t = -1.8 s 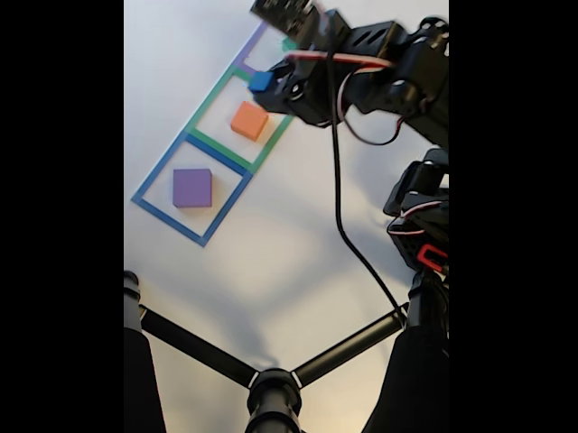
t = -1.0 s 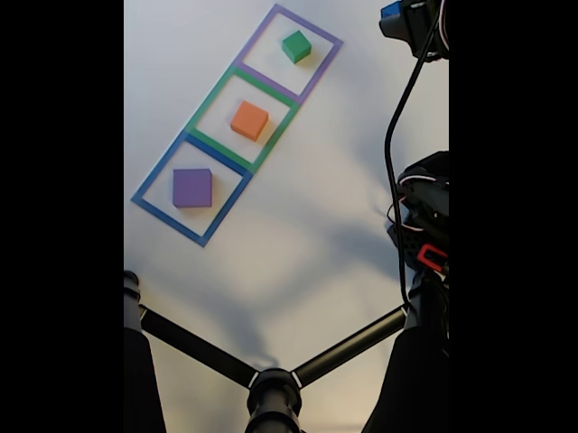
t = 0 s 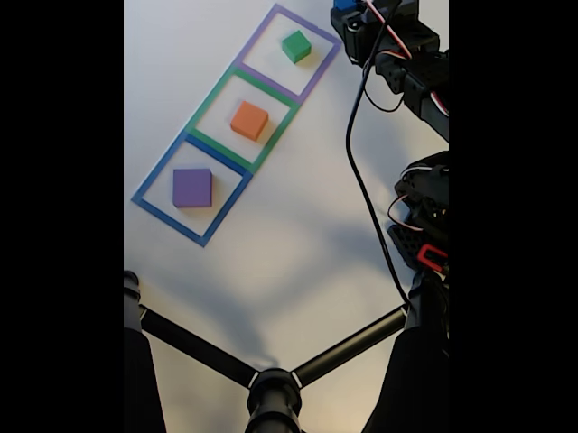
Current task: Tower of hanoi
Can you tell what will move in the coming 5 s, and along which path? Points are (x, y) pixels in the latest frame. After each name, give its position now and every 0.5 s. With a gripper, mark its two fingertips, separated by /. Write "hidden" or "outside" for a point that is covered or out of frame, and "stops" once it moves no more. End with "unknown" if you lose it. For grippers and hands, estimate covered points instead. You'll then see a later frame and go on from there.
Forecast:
small blue cube: (344, 2) (319, 14) (308, 21) (304, 27) (300, 34) stops
black robot gripper: (333, 11)/(353, 0) (309, 19)/(328, 11) (298, 25)/(317, 16) (295, 32)/(313, 22) (291, 38)/(309, 28) (283, 33)/(307, 19) (273, 20)/(306, 0) (325, 30)/(336, 19) (339, 73)/(350, 61) (278, 118)/(310, 78) (254, 135)/(289, 85)

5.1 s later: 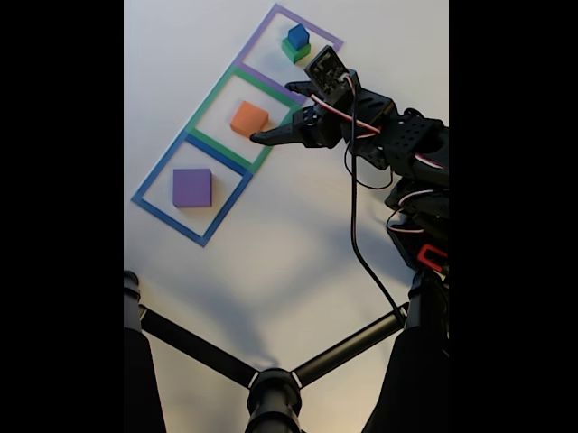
orange cube: (249, 121) (249, 121) (249, 121) (249, 121) (249, 121) (249, 120) (251, 116) (249, 106) (235, 102) (220, 95) (206, 76)
black robot gripper: (251, 137)/(286, 86) (245, 140)/(280, 86) (241, 142)/(274, 88) (238, 143)/(269, 91) (235, 144)/(266, 94) (237, 141)/(266, 97) (240, 132)/(266, 98) (242, 124)/(264, 97) (228, 121)/(251, 92) (215, 115)/(238, 82) (201, 98)/(227, 57)

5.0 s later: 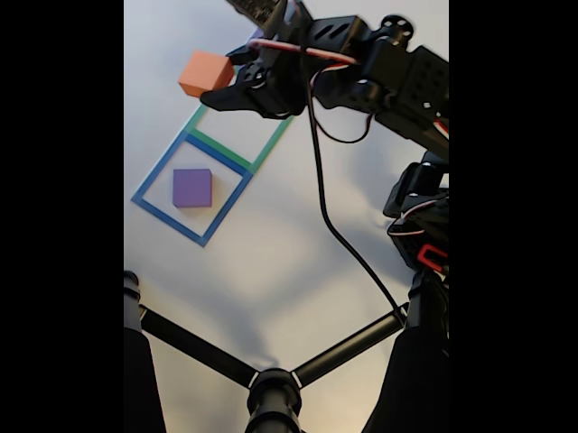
orange cube: (206, 76) (284, 92) (278, 138) (219, 177) (201, 185) (196, 181) stops
black robot gripper: (201, 98)/(227, 57) (280, 120)/(307, 69) (279, 162)/(296, 114) (220, 197)/(233, 158) (203, 205)/(213, 167) (197, 200)/(208, 162) (194, 200)/(204, 162) (192, 205)/(202, 163) (194, 193)/(203, 151) (204, 149)/(210, 122) (233, 115)/(245, 94)

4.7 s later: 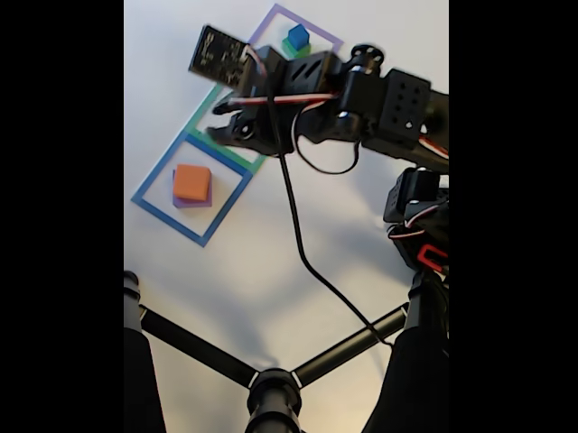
black robot gripper: (208, 132)/(213, 110) (250, 104)/(266, 84) (291, 76)/(318, 58) (333, 49)/(370, 32) (315, 51)/(357, 29) (297, 54)/(344, 26) (278, 57)/(331, 23) (269, 57)/(318, 23) (264, 55)/(309, 23) (271, 46)/(308, 24) (283, 44)/(307, 31)

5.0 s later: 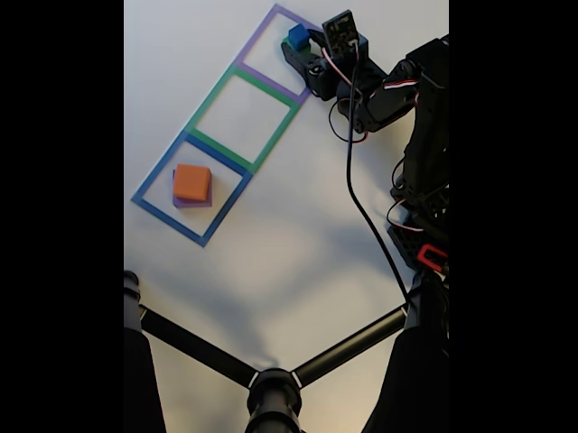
small blue cube: (299, 37) (294, 33) (287, 27) (288, 19) (314, 40) (307, 69) (274, 97) (260, 106) (252, 111) (246, 115) (246, 115)
black robot gripper: (283, 44)/(307, 31) (280, 39)/(303, 27) (275, 34)/(296, 22) (276, 28)/(297, 14) (303, 57)/(326, 32) (299, 87)/(321, 57) (265, 108)/(284, 87) (251, 115)/(269, 97) (244, 120)/(260, 102) (244, 118)/(260, 101) (279, 91)/(293, 76)

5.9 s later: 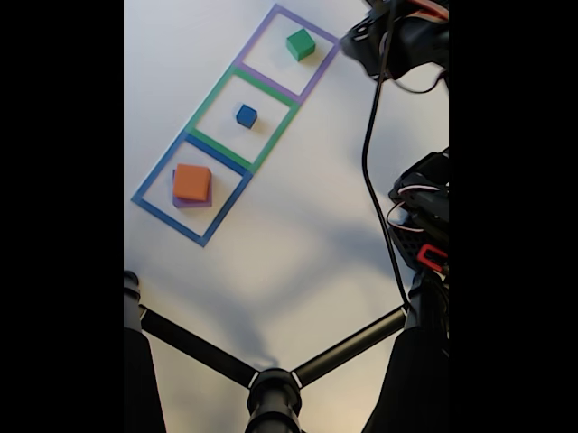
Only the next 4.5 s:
black robot gripper: (341, 43)/(352, 32) (359, 36)/(384, 18) (338, 43)/(378, 18) (291, 59)/(346, 27) (281, 58)/(333, 25) (275, 55)/(324, 24) (275, 52)/(319, 27) (283, 41)/(316, 25) (290, 33)/(314, 21) (284, 34)/(307, 22)

